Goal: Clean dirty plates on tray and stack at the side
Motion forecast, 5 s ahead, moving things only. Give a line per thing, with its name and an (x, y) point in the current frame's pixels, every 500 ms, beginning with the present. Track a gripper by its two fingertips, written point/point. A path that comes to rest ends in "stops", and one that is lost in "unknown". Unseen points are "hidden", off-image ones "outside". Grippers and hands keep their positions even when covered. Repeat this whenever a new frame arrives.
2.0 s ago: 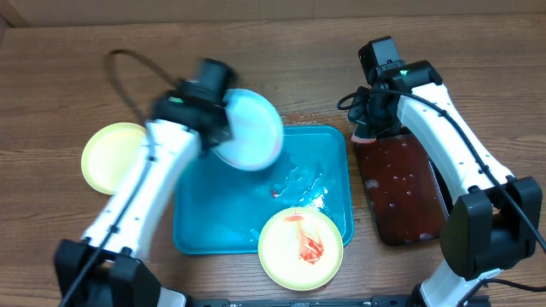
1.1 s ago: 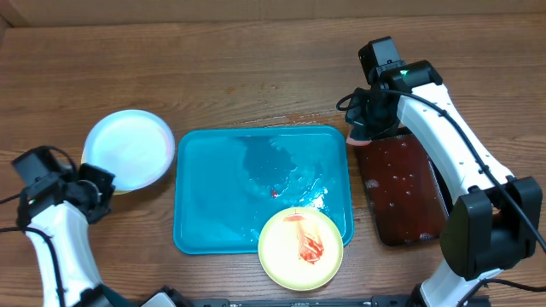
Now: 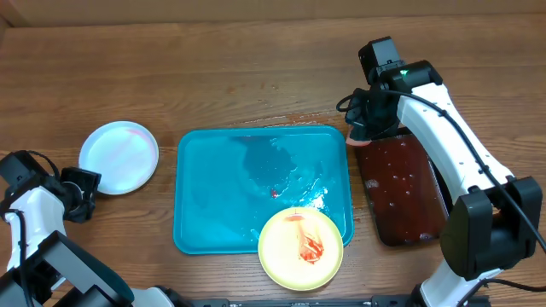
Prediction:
yellow plate: (300, 248) (300, 248) (300, 248) (300, 248) (300, 248) (300, 248) (302, 246) (304, 244) (305, 240) (293, 218) (275, 187)
robot's left gripper: (93, 202)/(98, 179) (106, 164)/(117, 147) (210, 175)/(233, 172) (255, 231)/(280, 232) (254, 261)/(281, 255) (257, 274)/(276, 266) (255, 266)/(271, 256) (260, 269)/(275, 260) (272, 266)/(272, 265) (252, 218)/(252, 218) (235, 195)/(235, 195)

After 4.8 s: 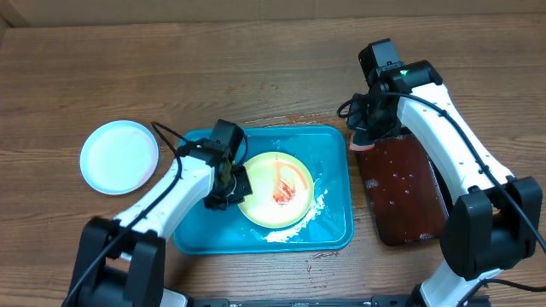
yellow plate: (275, 189) (275, 183) (276, 180) (276, 179) (276, 178) (276, 177) (274, 178) (275, 181) (278, 186) (273, 186) (275, 176)
pink and green sponge: (362, 137) (336, 134) (298, 153) (268, 180) (276, 181) (289, 160) (282, 160) (286, 166) (297, 182) (273, 194) (264, 183)
robot's left gripper: (236, 199)/(238, 198) (236, 190)/(237, 190) (238, 184)/(238, 183) (238, 182)/(238, 182) (238, 182)/(238, 182) (238, 182)/(238, 182) (235, 185)/(235, 185) (243, 181)/(243, 181) (240, 184)/(240, 184) (236, 184)/(236, 184) (236, 182)/(237, 182)
robot's right gripper: (363, 131)/(363, 131) (349, 129)/(349, 129) (289, 146)/(289, 146) (255, 189)/(255, 189) (296, 178)/(296, 178) (286, 163)/(287, 163) (258, 170)/(258, 170) (306, 163)/(306, 163) (298, 188)/(298, 188) (267, 195)/(267, 195) (261, 188)/(261, 188)

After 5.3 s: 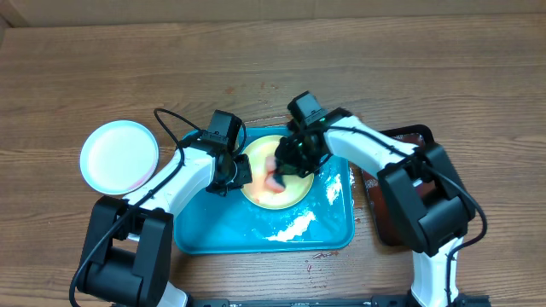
yellow plate: (276, 172) (276, 171) (276, 174) (266, 171) (254, 157) (248, 142) (243, 147) (245, 152) (252, 154) (257, 155) (259, 156)
pink and green sponge: (276, 174) (305, 165) (318, 142) (378, 173) (397, 194) (404, 201) stops
robot's left gripper: (238, 182)/(238, 182) (238, 182)/(238, 182) (238, 182)/(238, 182) (227, 175)/(227, 175) (215, 146)/(215, 146) (216, 133)/(216, 133) (218, 137)/(219, 137) (224, 158)/(225, 158) (236, 142)/(236, 143) (248, 144)/(248, 144) (248, 144)/(248, 144)
robot's right gripper: (282, 175)/(282, 175) (311, 162)/(311, 162) (323, 141)/(323, 141) (380, 164)/(380, 164) (406, 189)/(407, 189) (409, 196)/(410, 196) stops

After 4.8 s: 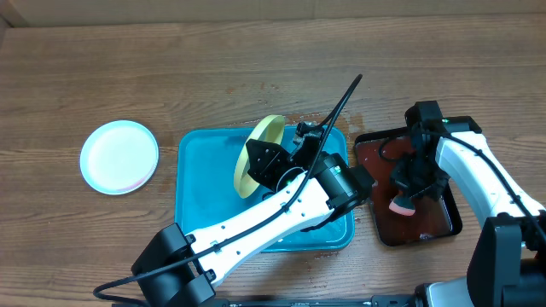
yellow plate: (259, 156) (259, 156) (257, 153) (246, 137) (234, 113) (157, 135) (124, 153) (119, 157) stops
pink and green sponge: (404, 200) (404, 200) (404, 200) (404, 201) (403, 202) (403, 204) (404, 206) (403, 202) (400, 196) (397, 189) (397, 188)
robot's left gripper: (248, 144)/(248, 144) (248, 144)/(248, 144) (245, 147)/(245, 148) (238, 140)/(239, 140) (185, 119)/(185, 119) (132, 171)/(132, 171) (101, 189)/(101, 189) (99, 189)/(100, 186) (91, 203)/(108, 165) (111, 179)/(134, 144) (95, 150)/(133, 121)
robot's right gripper: (409, 196)/(409, 196) (409, 196)/(409, 196) (409, 196)/(409, 196) (409, 195)/(409, 196) (408, 196)/(408, 196) (408, 199)/(408, 199) (408, 200)/(409, 200) (409, 202)/(409, 202) (409, 201)/(409, 201) (397, 172)/(410, 179) (390, 153)/(420, 165)

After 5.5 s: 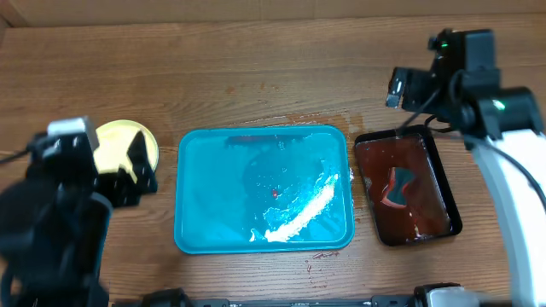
robot's left gripper: (73, 143)/(139, 137) (46, 208)/(135, 211) (53, 267)/(143, 268) (91, 285)/(165, 288) (95, 288)/(167, 290) stops
robot's right gripper: (391, 84)/(441, 88) (436, 87)/(508, 69) (468, 100)/outside (468, 100)/outside (468, 100)/outside (457, 132)/(534, 114) (452, 155)/(524, 136) (417, 142)/(482, 118) (392, 166)/(449, 145) (379, 178)/(431, 156) (374, 182)/(422, 161)

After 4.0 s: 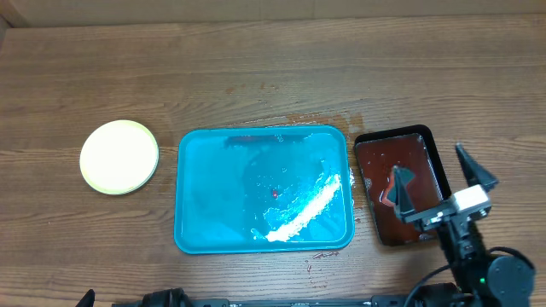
robot's left gripper: (96, 288)/(167, 289) (96, 288)/(167, 289) (96, 288)/(167, 289) (96, 288)/(167, 289) (96, 288)/(167, 289) (96, 288)/(167, 289) (96, 288)/(167, 289) (96, 288)/(167, 289) (75, 213)/(153, 216) (117, 175)/(185, 187) (140, 164)/(197, 177)
robot's right gripper: (392, 166)/(449, 145) (379, 178)/(431, 156) (374, 182)/(422, 161) (382, 182)/(428, 166) (401, 173)/(447, 171) stops

